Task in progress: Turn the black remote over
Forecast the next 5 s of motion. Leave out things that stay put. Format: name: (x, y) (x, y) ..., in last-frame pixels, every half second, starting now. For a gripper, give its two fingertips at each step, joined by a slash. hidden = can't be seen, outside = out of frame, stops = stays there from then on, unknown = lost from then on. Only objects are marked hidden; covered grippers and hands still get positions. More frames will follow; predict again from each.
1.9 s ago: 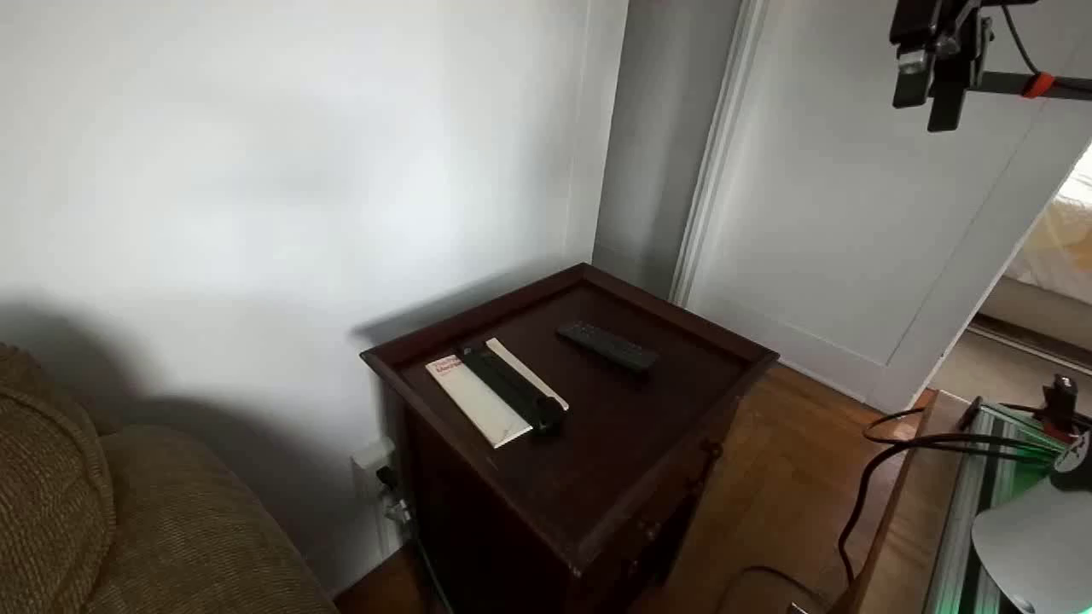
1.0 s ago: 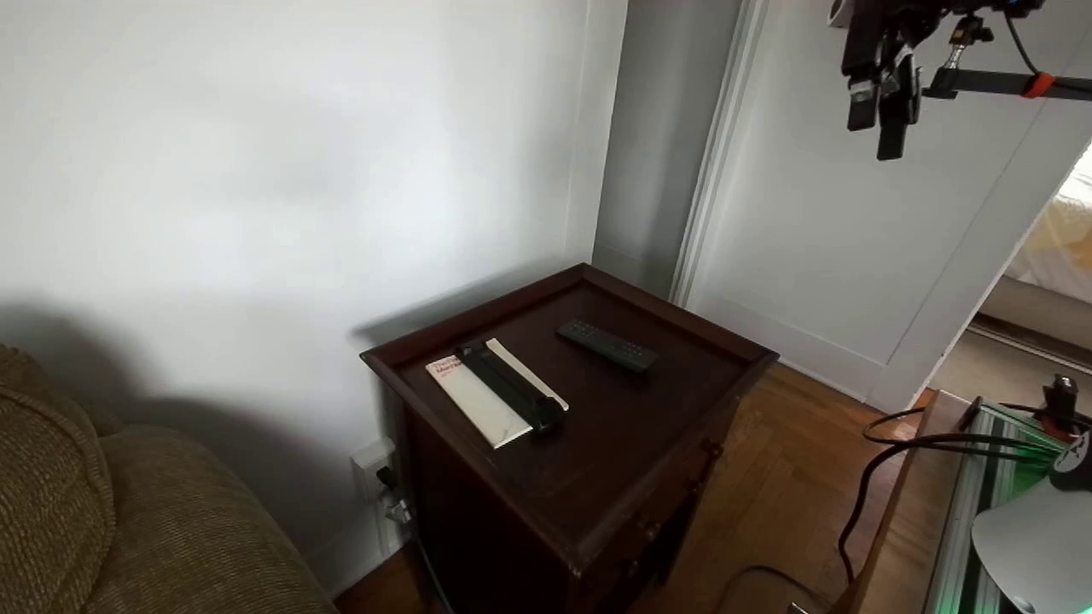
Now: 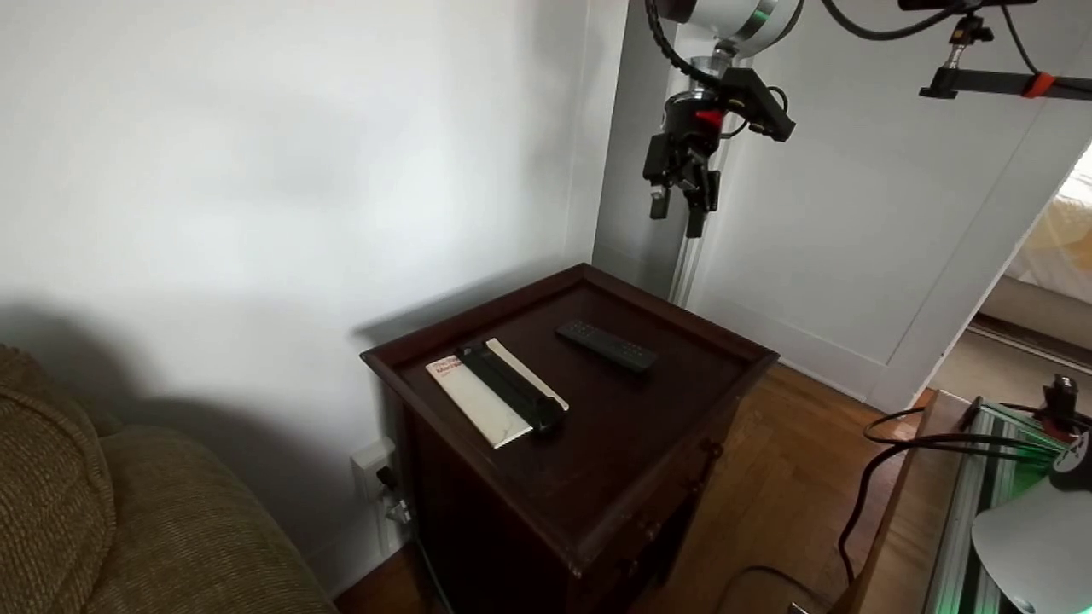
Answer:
gripper: (694, 237)/(662, 219) (692, 236)/(660, 218) (669, 284)/(637, 277) (656, 316)/(627, 316) (643, 323)/(617, 328) (626, 336)/(607, 340) (621, 335)/(602, 339) (620, 335)/(599, 340) (612, 338)/(598, 341) (612, 340)/(598, 342) (612, 335)/(607, 336)

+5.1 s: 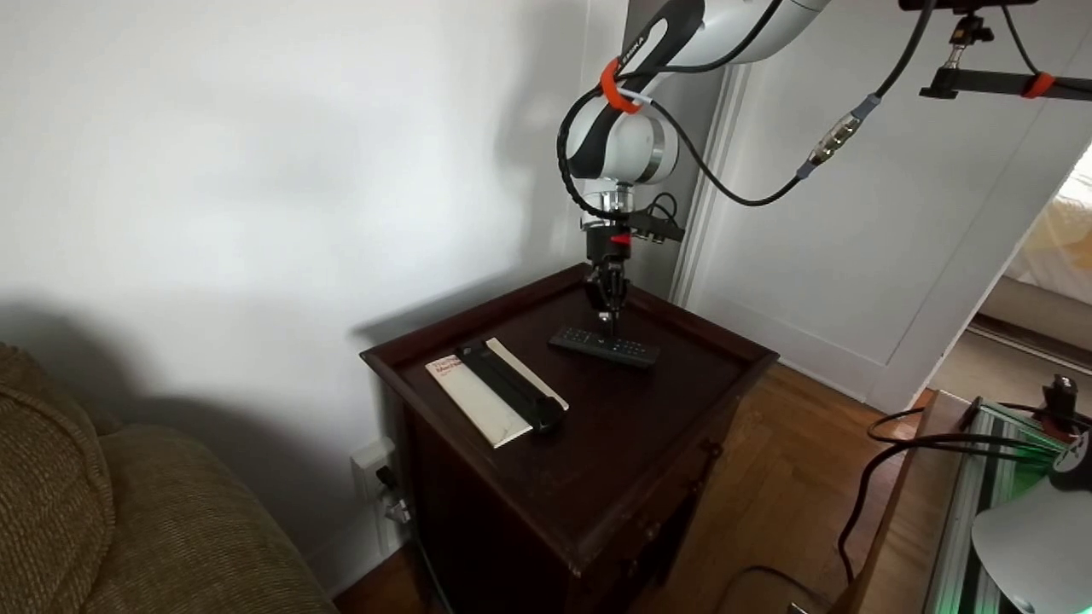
gripper: (611, 335)/(610, 335) (615, 330)/(608, 331) (615, 329)/(603, 333) (610, 345)/(601, 348) (609, 347)/(604, 348) (610, 340)/(608, 341) (606, 340)/(605, 340) (606, 332)/(600, 333) (602, 346)/(594, 348) (600, 355)/(596, 358) (601, 357)/(599, 358)

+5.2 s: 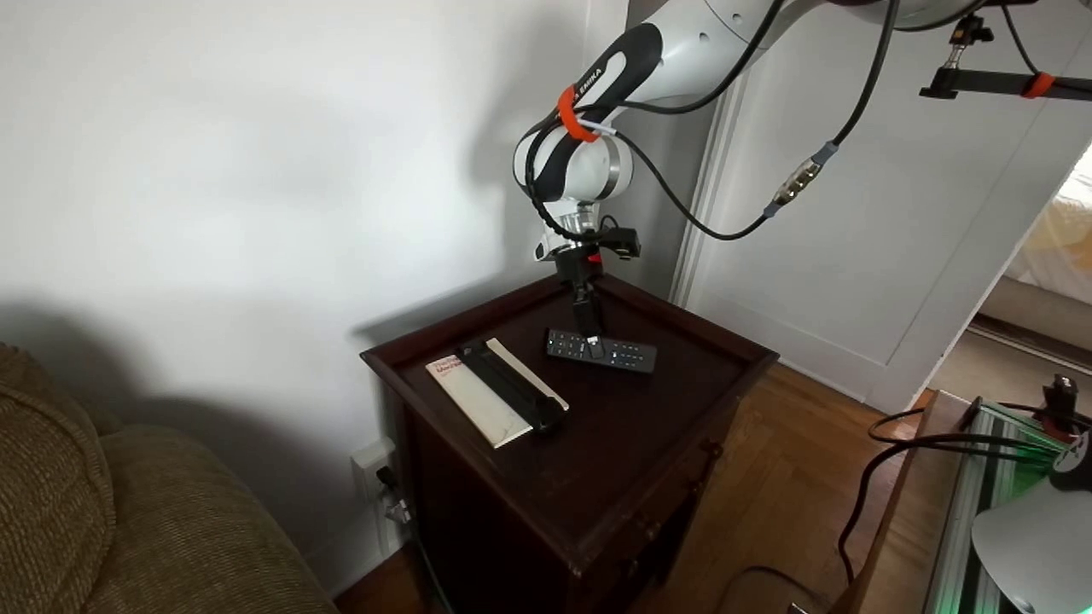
black remote control: (601, 351) (606, 339) (612, 327) (615, 320) (613, 322) (611, 326) (609, 331) stops
gripper: (602, 357)/(600, 358) (615, 348)/(613, 349) (617, 325)/(613, 326) (618, 327)/(613, 330) (618, 328)/(613, 332) (620, 323)/(602, 338) (619, 321)/(596, 339) (617, 285)/(586, 305) (617, 267)/(585, 282) (633, 257)/(600, 271) (640, 253)/(606, 267)

